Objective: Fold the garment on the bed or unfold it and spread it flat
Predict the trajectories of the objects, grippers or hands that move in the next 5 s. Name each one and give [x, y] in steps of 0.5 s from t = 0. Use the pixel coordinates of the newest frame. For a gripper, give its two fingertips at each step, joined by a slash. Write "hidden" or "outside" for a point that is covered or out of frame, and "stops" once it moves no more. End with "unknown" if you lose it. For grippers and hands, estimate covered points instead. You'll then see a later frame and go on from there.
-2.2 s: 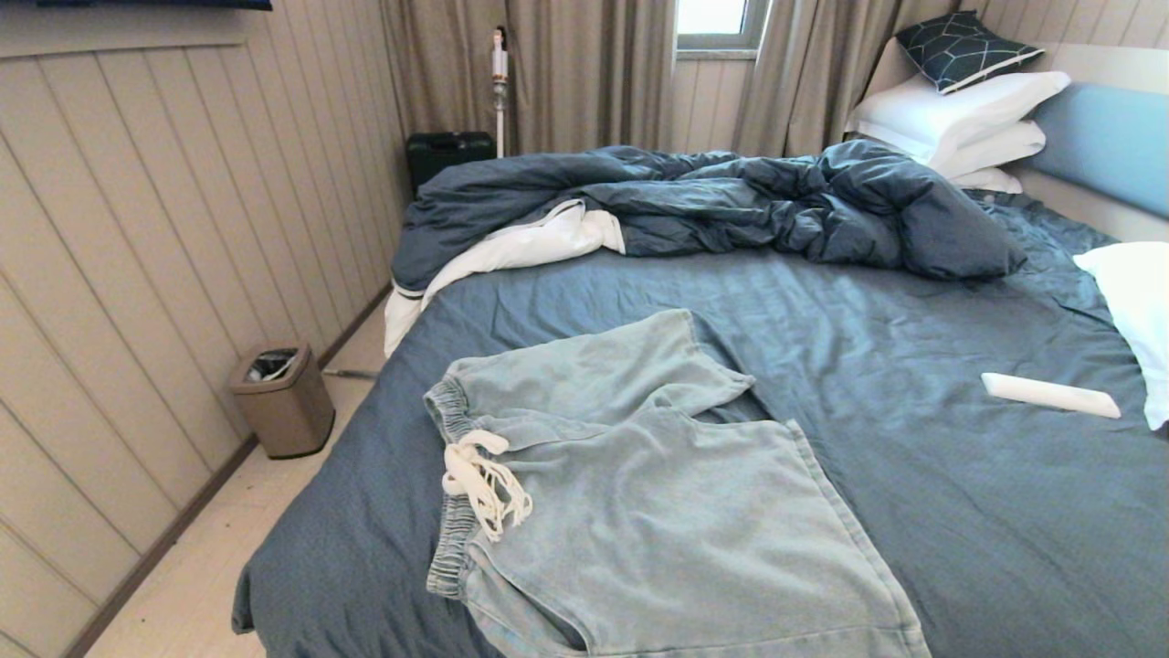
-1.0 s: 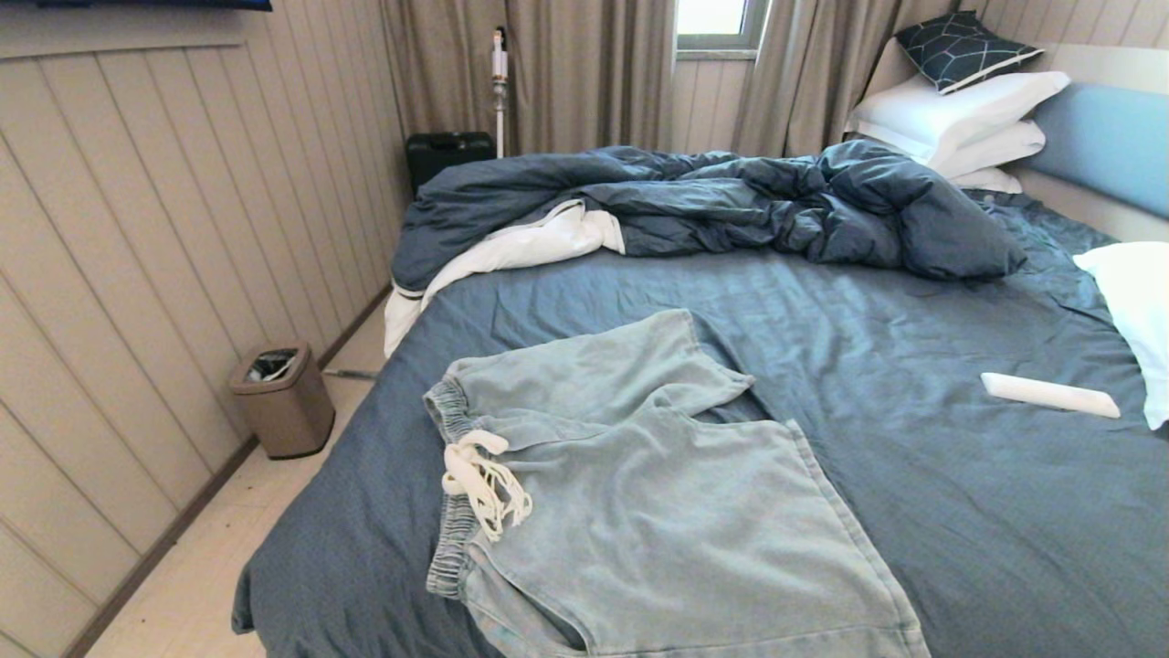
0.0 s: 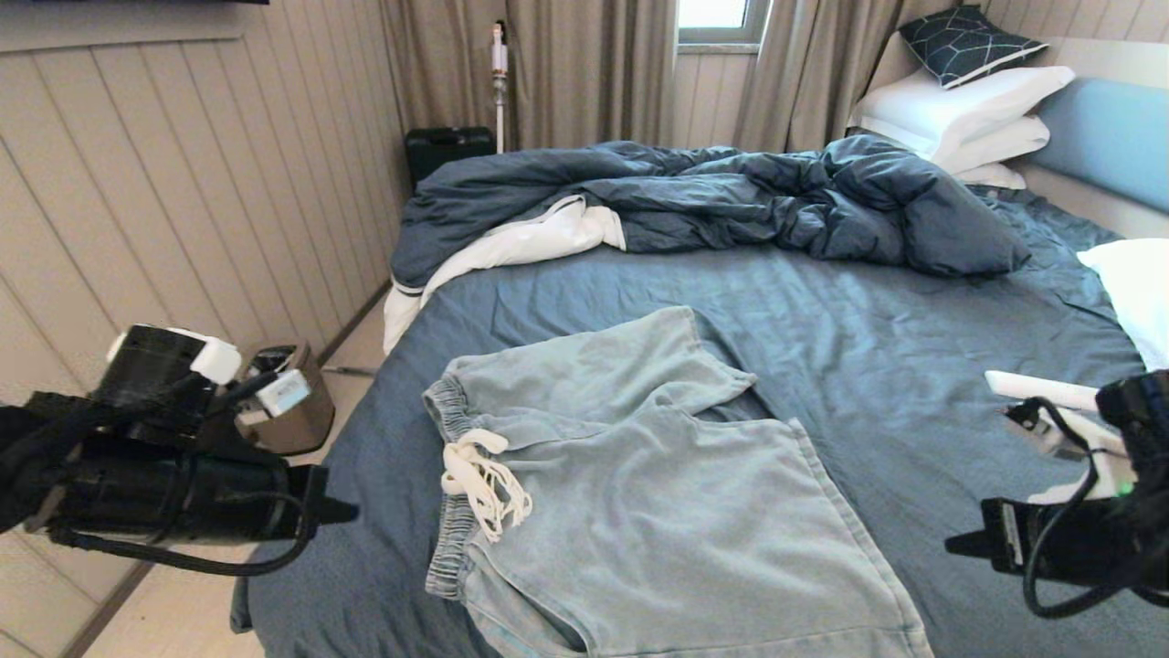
light blue denim shorts: [650, 508] [650, 508] [650, 508] [650, 508] [650, 508] [650, 508] [650, 508] [650, 508] [650, 508] [654, 519] [651, 544]
robot's left gripper: [349, 515]/[351, 515] [373, 538]/[414, 537] [385, 537]/[445, 534] [402, 538]/[469, 533] [427, 544]/[498, 539] [437, 547]/[509, 544] [424, 553]/[497, 549] [443, 550]/[504, 549] [472, 554]/[483, 554] [459, 575]/[470, 575] [433, 631]/[445, 632]
robot's right gripper: [947, 546]/[950, 546] [915, 606]/[966, 609] [881, 623]/[953, 626] [859, 638]/[939, 641] [856, 634]/[939, 638] [856, 638]/[939, 641] [848, 635]/[930, 637] [848, 636]/[929, 639] [872, 645]/[905, 645] [904, 656]/[909, 656] outside

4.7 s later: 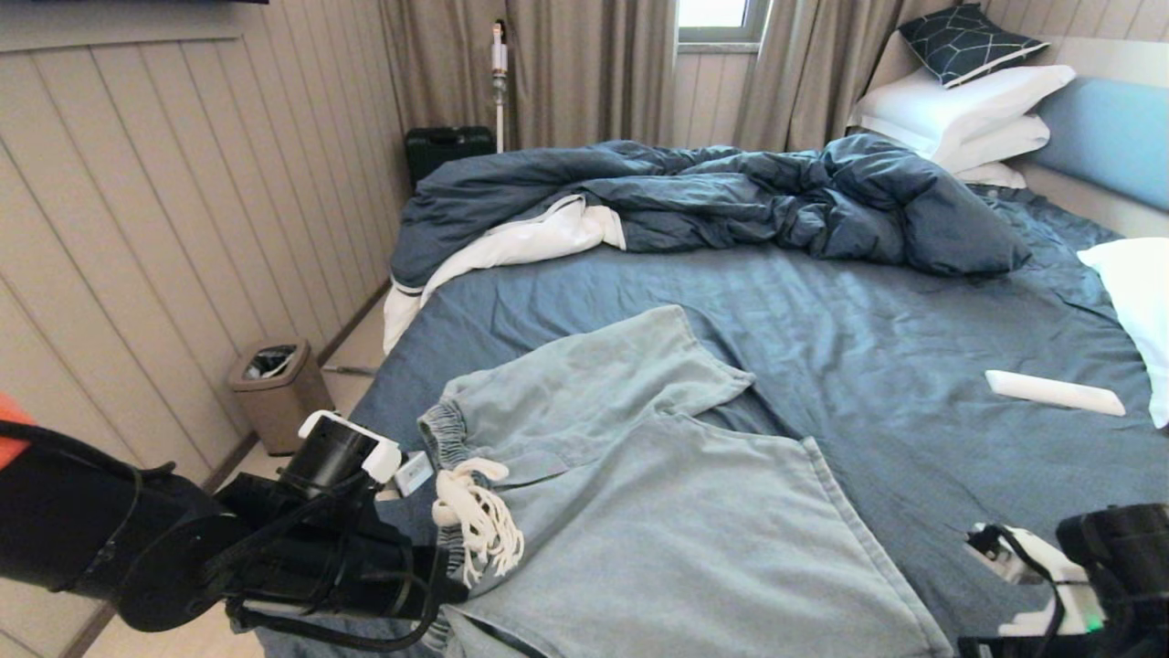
light blue denim shorts: [658, 530] [646, 556] [659, 545] [658, 480] [625, 442] [595, 419] [573, 427] [563, 433] [563, 427] stops
robot's left gripper: [449, 595]/[461, 595] [418, 655]/[431, 656] [425, 593]/[438, 594] [433, 438]/[444, 434] [414, 373]/[424, 369] [428, 390]/[437, 386] [391, 437]/[401, 433] [364, 475]/[375, 472] [397, 429]/[407, 426] [408, 371]/[420, 366] [389, 395]/[432, 378]
robot's right gripper: outside outside outside [941, 460]/[946, 461] [841, 353]/[846, 354] [762, 295]/[766, 296] [695, 316]/[699, 316] [690, 316]/[694, 317] [701, 310]/[705, 310] [697, 311]/[707, 313] [685, 308]/[728, 315]

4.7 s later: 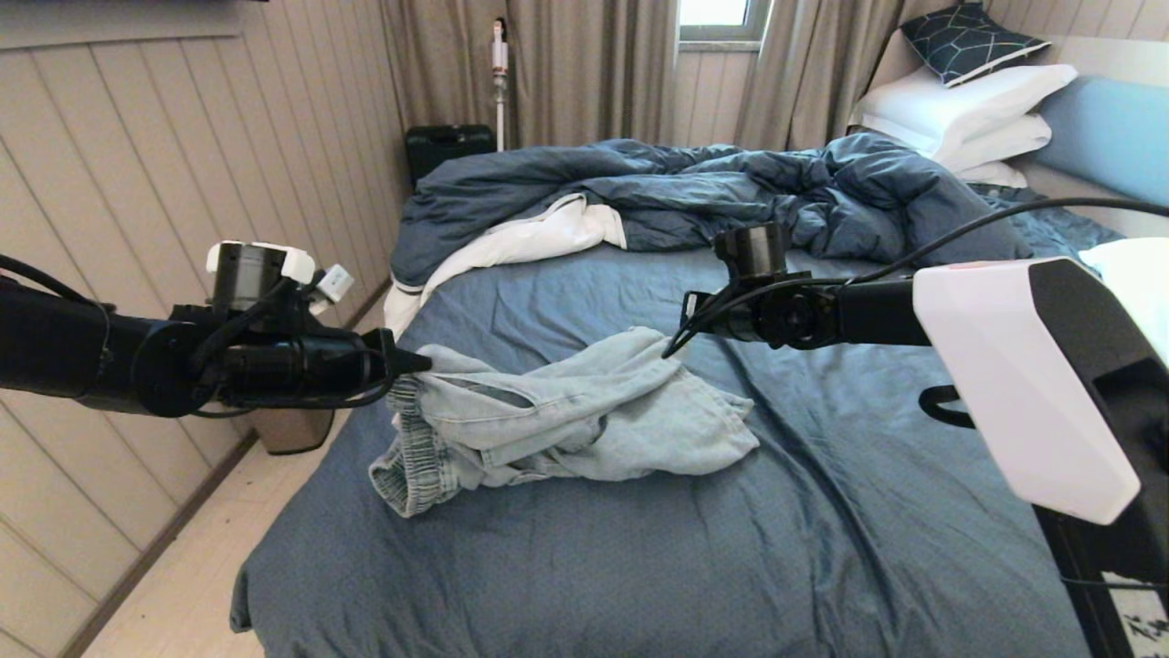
robot's left gripper: [401, 376]/[426, 366] [381, 399]/[431, 380] [356, 406]/[417, 382] [362, 458]/[394, 449] [392, 449]/[395, 448] [378, 473]/[422, 461] [386, 474]/[445, 457] [409, 469]/[472, 452] [416, 474]/[462, 462] [433, 481]/[438, 480] [445, 509]/[450, 508]
robot's right gripper: [690, 310]/[715, 314] [684, 306]/[734, 315] [690, 311]/[748, 320] [738, 361]/[742, 361] stops

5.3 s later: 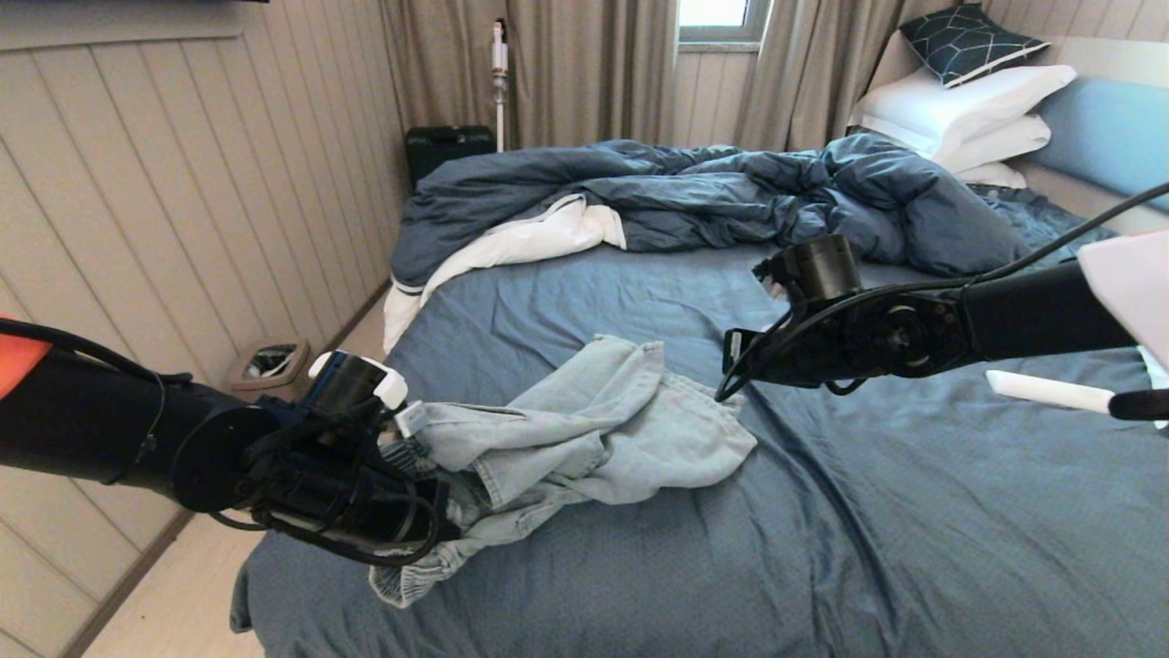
robot's left gripper: [445, 539]/[450, 538] [438, 530]/[470, 526] [396, 537]/[461, 533] [316, 507]/[395, 491] [288, 470]/[341, 452] [306, 460]/[308, 459] [309, 457]/[311, 456] [308, 457]/[310, 456] [307, 454]/[308, 453] [304, 460]/[306, 459] [306, 466]/[307, 465]
robot's right gripper: [736, 363]/[738, 363] [733, 366]/[736, 366] [719, 371]/[721, 372] [668, 392]/[670, 392] [621, 428]/[623, 428] [600, 416]/[602, 416] [562, 374]/[564, 374] [564, 336]/[566, 336] [673, 354]/[676, 355] [653, 379]/[655, 379] [613, 372]/[615, 372]

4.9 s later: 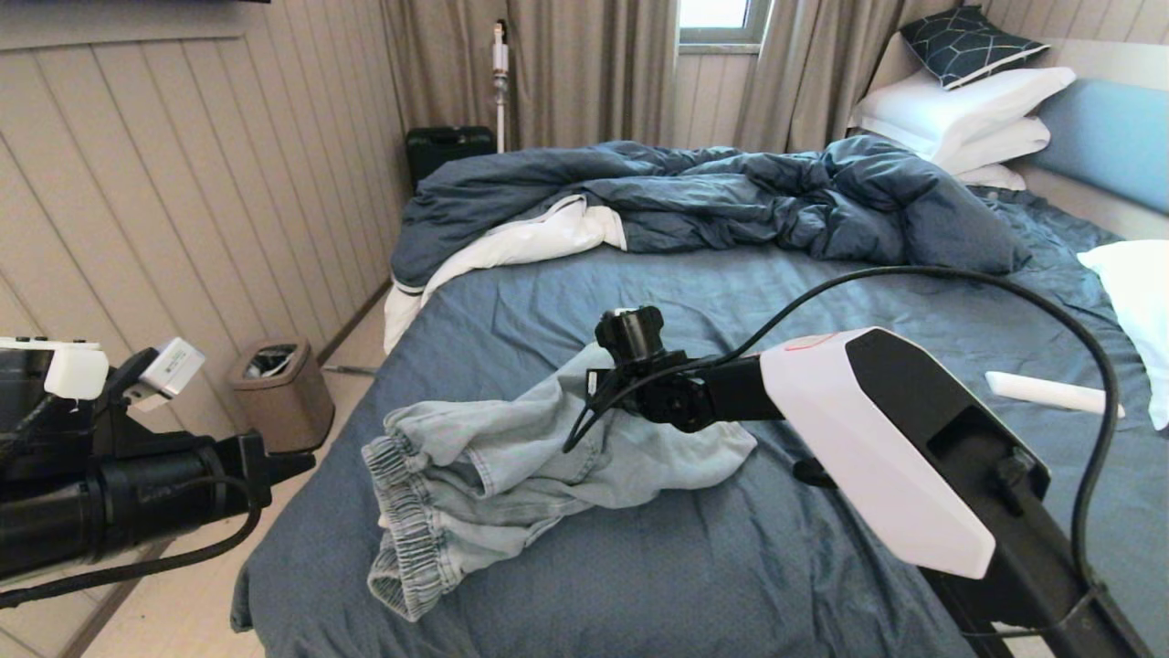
light blue denim shorts: [550, 462] [550, 462] [550, 462] [550, 462] [550, 462] [550, 462] [550, 462] [564, 461] [637, 461] [742, 466] [783, 472]
robot's left gripper: [306, 465]/[307, 464] [305, 470]/[307, 469] [302, 460]/[304, 459] [312, 447]/[314, 446] [319, 449]/[320, 449] [324, 449]/[326, 448] [326, 457]/[328, 456] [325, 458]/[326, 457] [328, 457]/[329, 456] [352, 459]/[353, 459] [359, 457]/[361, 457]
robot's right gripper: [614, 378]/[616, 378] [605, 334]/[607, 334] [700, 319]/[705, 320] [716, 351]/[756, 359] [699, 382]/[752, 388] [677, 403]/[733, 406] [683, 406]/[709, 407] [716, 401]/[722, 402] [801, 405]/[808, 406] [934, 446]/[941, 447] [970, 474]/[978, 476]

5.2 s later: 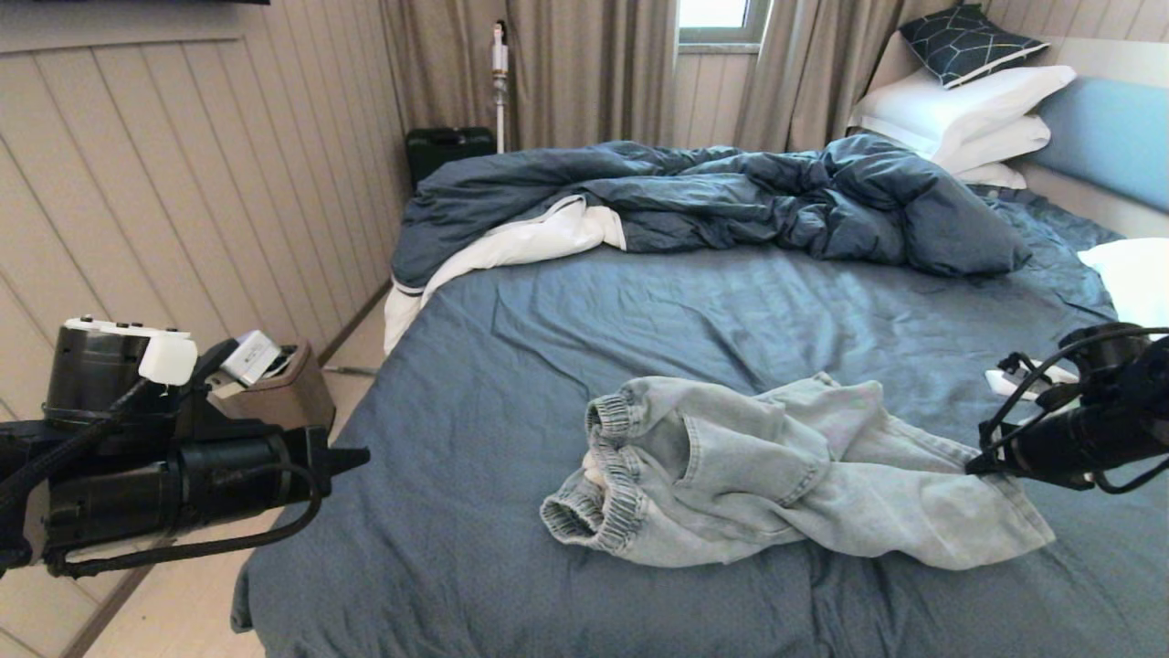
robot's left gripper: [360, 457]/[362, 457] [362, 454]/[364, 454] [394, 422]/[396, 421] [475, 408]/[476, 407] [566, 427]/[577, 424] [590, 435]/[640, 423] [586, 423]/[649, 413] [597, 414]/[644, 407] [624, 425]/[627, 425] [635, 463]/[639, 463] [657, 536]/[662, 537]
robot's right gripper: [967, 472]/[978, 475] [950, 455]/[1003, 468] [909, 408]/[951, 420] [876, 403]/[878, 403] [875, 422]/[877, 423] [887, 424]/[890, 425] stops

